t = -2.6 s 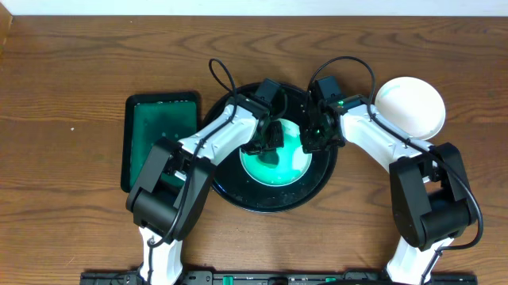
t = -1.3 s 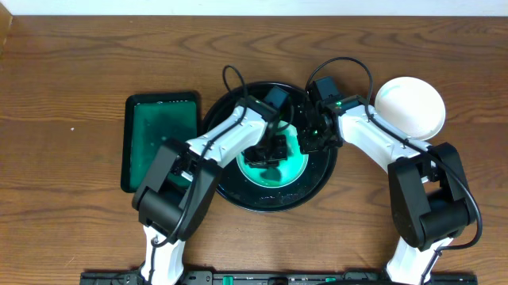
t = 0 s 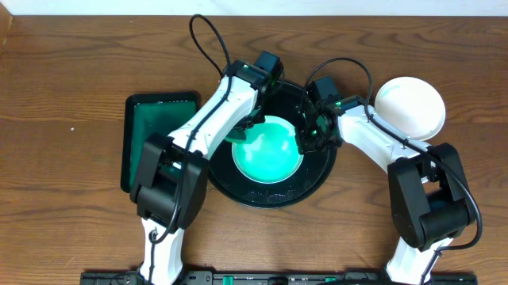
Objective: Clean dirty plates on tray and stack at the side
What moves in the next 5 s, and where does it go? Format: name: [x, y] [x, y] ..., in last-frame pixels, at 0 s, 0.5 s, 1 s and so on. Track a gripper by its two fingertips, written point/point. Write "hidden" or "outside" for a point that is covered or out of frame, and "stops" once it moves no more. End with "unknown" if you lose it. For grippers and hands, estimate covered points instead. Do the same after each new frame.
mint green plate: [268, 150] [268, 150] [268, 150] [268, 150] [269, 150] [269, 150] [269, 150] [269, 150] [265, 144] [268, 131] [280, 120]
green sponge: [237, 131] [190, 132] [162, 134] [164, 137] [166, 141] stops
robot's left gripper: [232, 123]/[235, 123] [171, 119]/[173, 118] [160, 132]/[162, 131] [156, 141]/[171, 134] [150, 132]/[177, 120] [159, 131]/[189, 117] [160, 132]/[190, 118] [160, 134]/[190, 120] stops
robot's right gripper: [303, 147]/[303, 147] [303, 147]/[303, 147] [303, 147]/[303, 147] [303, 147]/[303, 147] [302, 144]/[302, 144] [303, 124]/[309, 123] [292, 134]/[304, 134] [293, 134]/[295, 134] [292, 132]/[292, 132] [298, 115]/[298, 115] [308, 100]/[308, 100]

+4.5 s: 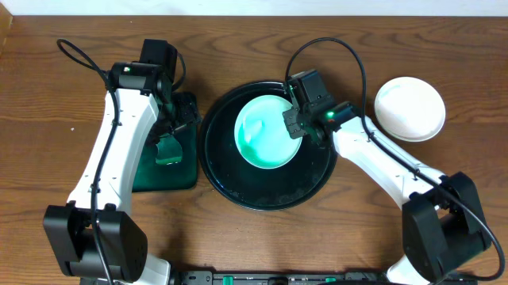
mint green plate: [268, 131] [280, 120] [288, 119] [300, 121] [310, 122] [306, 120] [303, 119] [304, 119] [303, 120] [301, 120] [302, 111]
robot's right gripper: [298, 115]/[298, 115] [308, 100]/[308, 100] [309, 97]/[309, 97] [307, 99]/[307, 99] [304, 104]/[304, 104] [299, 106]/[299, 106] [298, 104]/[298, 104] [300, 103]/[300, 103] [298, 99]/[298, 99] [299, 101]/[299, 101] [315, 104]/[315, 104]

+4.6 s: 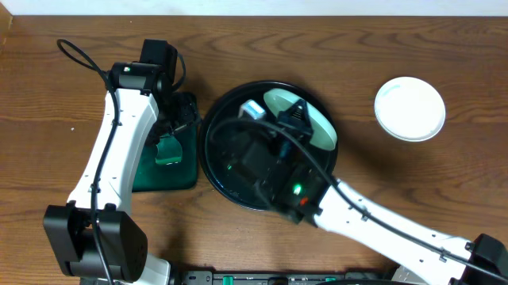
mint green plate: [301, 120] [302, 108] [377, 96] [408, 103] [417, 111] [410, 108] stops
robot's left gripper: [160, 137]/[190, 123] [160, 137]/[190, 123] [160, 137]/[190, 123] [160, 136]/[190, 122] [160, 136]/[190, 122] [160, 136]/[190, 122] [161, 118]/[192, 106] [126, 99]/[167, 92] [68, 210]/[120, 205] [45, 264]/[99, 253] [63, 268]/[114, 256]
robot's right gripper: [303, 104]/[303, 104] [325, 100]/[325, 100] [421, 98]/[421, 98] [467, 123]/[467, 123] [447, 129]/[447, 129] [431, 120]/[439, 127] [392, 84]/[433, 92] [369, 94]/[412, 93] [369, 101]/[413, 99] [372, 101]/[418, 98] [362, 90]/[411, 78]

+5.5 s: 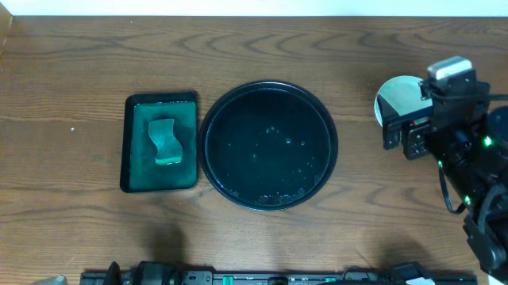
robot's right gripper: [380, 97]/[441, 77] [379, 97]/[439, 78] [374, 107]/[431, 91] [374, 107]/[431, 92] [398, 149]/[455, 139] [381, 160]/[431, 147] [380, 157]/[427, 148] [368, 162]/[410, 159] stops

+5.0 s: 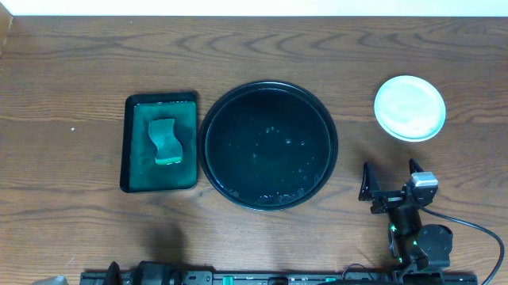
robot's left gripper: [65, 271]/[115, 259] [55, 240]/[107, 229] [72, 181]/[118, 170] [109, 154]/[148, 149] [125, 153]/[160, 149] [137, 164]/[169, 158] stops

